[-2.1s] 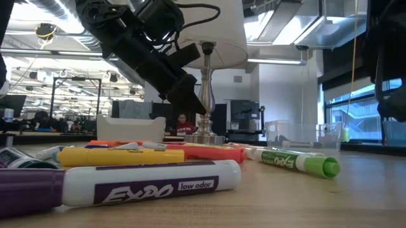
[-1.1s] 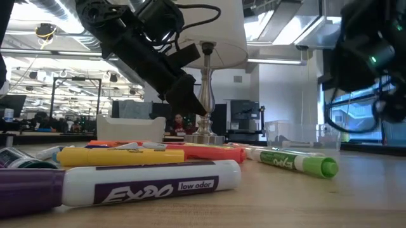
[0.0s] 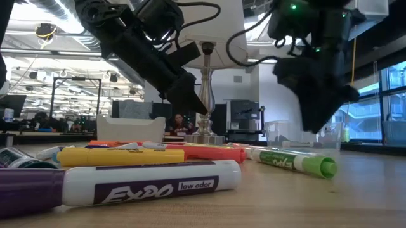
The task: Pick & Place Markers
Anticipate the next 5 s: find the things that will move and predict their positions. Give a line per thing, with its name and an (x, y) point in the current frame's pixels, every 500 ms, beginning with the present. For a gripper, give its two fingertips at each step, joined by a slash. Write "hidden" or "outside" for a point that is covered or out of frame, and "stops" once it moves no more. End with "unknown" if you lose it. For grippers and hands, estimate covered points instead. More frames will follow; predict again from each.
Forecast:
teal dry-erase marker: (285, 152) (293, 153) (301, 154) (311, 155) (327, 150) (338, 130) (328, 109) (309, 105) (309, 119) (309, 134) (309, 145)
robot's left gripper: (204, 111)/(206, 112) (204, 111)/(206, 113) (198, 117)/(200, 119) stops
robot's right gripper: (303, 131)/(311, 133) (272, 153)/(284, 156) (281, 131)/(289, 136) (298, 167)/(301, 165) (316, 160)/(316, 159) (335, 139)/(334, 137) (320, 105)/(320, 102) (303, 107)/(303, 102) (301, 112)/(303, 105) (256, 115)/(263, 117) (242, 125)/(250, 126)

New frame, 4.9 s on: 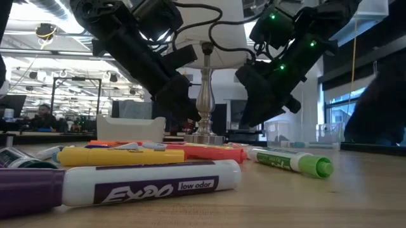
dark-capped marker: hidden hidden hidden hidden hidden hidden (259, 138) (285, 109) (291, 122) (298, 134) (303, 144)
teal Expo marker: (282, 155) (282, 155) (282, 155) (282, 155) (282, 155) (285, 155) (294, 155) (288, 155) stops
robot's right gripper: (242, 124)/(250, 126) (240, 123)/(247, 124) (241, 124)/(247, 125) (239, 121)/(246, 124) (237, 113)/(246, 116) (241, 152)/(249, 151) (253, 151)/(256, 150) (293, 104)/(294, 102) (304, 103)/(304, 101) (304, 110)/(308, 98) (292, 114)/(298, 106)

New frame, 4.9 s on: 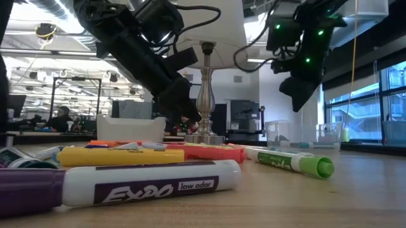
pink highlighter: (174, 144) (174, 144) (174, 144) (174, 144) (174, 144) (167, 134) (155, 117) (143, 101) (128, 115) hidden hidden
robot's left gripper: (197, 117)/(200, 120) (200, 114)/(204, 114) (179, 138)/(184, 137) (174, 146)/(176, 146) (180, 152)/(182, 153) (179, 152)/(184, 153) (187, 126)/(188, 126) (148, 102)/(149, 104) (130, 111)/(133, 115) (141, 119)/(146, 120) (142, 123)/(144, 124)
robot's right gripper: (295, 112)/(301, 103) (249, 110)/(255, 116) (247, 108)/(253, 113) (251, 108)/(255, 114) stops

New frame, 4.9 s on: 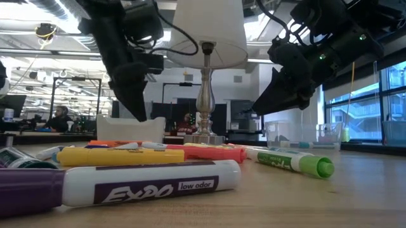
orange highlighter: (119, 144) (126, 130) (132, 116) (137, 106) hidden hidden hidden hidden hidden hidden hidden
yellow highlighter: (208, 148) (208, 148) (208, 148) (208, 148) (208, 148) (208, 148) (208, 148) (205, 147) (204, 139) (190, 111) (159, 97)
blue highlighter: hidden hidden hidden hidden hidden hidden hidden hidden (242, 146) (247, 146) (253, 146)
teal Expo marker: (287, 155) (287, 155) (287, 155) (287, 155) (287, 155) (287, 155) (289, 155) (301, 157) (322, 159) (343, 160) (349, 160)
orange-capped white marker: (251, 148) (251, 148) (251, 148) (251, 148) (251, 148) (251, 148) (253, 148) (267, 149) (296, 149) (319, 149) (326, 149)
robot's left gripper: (143, 121)/(144, 121) (130, 153)/(131, 156) (142, 130)/(143, 131) (147, 105)/(148, 107) (139, 116)/(142, 119) (177, 117)/(176, 116) (204, 138)/(203, 139) (202, 154)/(200, 156) (198, 152)/(197, 153) (195, 100)/(195, 101) (148, 100)/(148, 102)

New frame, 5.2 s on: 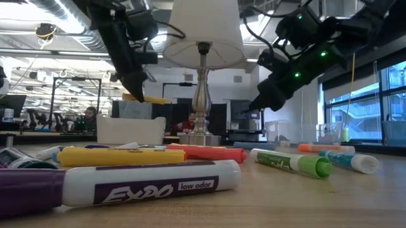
teal dry-erase marker: (309, 145) (309, 145) (309, 145) (309, 145) (309, 145) (309, 145) (309, 145) (309, 145) (309, 145) (314, 145) (317, 146)
yellow highlighter: (145, 99) (141, 106) (131, 112) (120, 114) (122, 113) (123, 112) hidden hidden hidden hidden hidden
blue highlighter: (256, 146) (259, 146) (260, 146) (258, 146) (257, 146) (257, 146) (258, 146) (259, 146) (259, 146) (266, 147) (264, 138)
table lamp with white shade: (203, 68) (202, 69) (201, 69) (198, 69) (194, 69) stops
teal Expo marker: (348, 160) (337, 160) (330, 160) (332, 160) (338, 160) (343, 160) stops
clear plastic bin: (303, 136) (303, 136) (303, 136) (303, 136) (303, 136) (303, 136) (303, 136) (304, 136) (304, 136) (310, 136) (315, 136)
robot's left gripper: (140, 100)/(142, 102) (133, 110)/(134, 112) (131, 113)/(132, 114) (109, 117)/(111, 118) (117, 109)/(119, 110) (120, 116)/(123, 117) (118, 115)/(122, 118) (117, 111)/(121, 113) (123, 102)/(127, 103) (129, 97)/(132, 97) (129, 93)/(132, 93)
robot's right gripper: (250, 108)/(254, 104) (253, 110)/(258, 107) (252, 110)/(257, 106) (251, 110)/(256, 107) (253, 112)/(257, 108) (252, 112)/(257, 109) (256, 120)/(263, 119) (259, 123)/(264, 123) (263, 149)/(268, 148) (263, 152)/(265, 152) (265, 139)/(267, 139)

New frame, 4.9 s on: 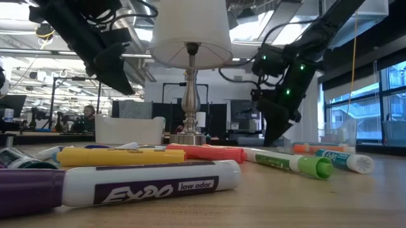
blue highlighter: (271, 148) (235, 100) (216, 86) (201, 80) (193, 77) (193, 79) (194, 82) (190, 89) (181, 98) (175, 101) (172, 101)
orange-capped white marker: (324, 150) (317, 151) (314, 151) (311, 151) stops
robot's left gripper: (129, 93)/(132, 93) (133, 89)/(135, 87) (145, 75)/(146, 69) (159, 84)/(161, 78) (170, 68)/(173, 61) (174, 64)/(175, 58) (174, 63)/(174, 61) (168, 72)/(168, 71) (163, 80)/(163, 80) (157, 87)/(157, 87) (156, 87)/(157, 87)
robot's right gripper: (265, 145)/(267, 144) (242, 105)/(243, 106) (213, 78)/(214, 81) (194, 78)/(196, 80) (194, 86)/(196, 88) (192, 84)/(194, 85) (193, 87)/(195, 88) (194, 89)/(196, 91) (195, 91)/(197, 92) (196, 94)/(198, 95) (197, 94)/(199, 95)

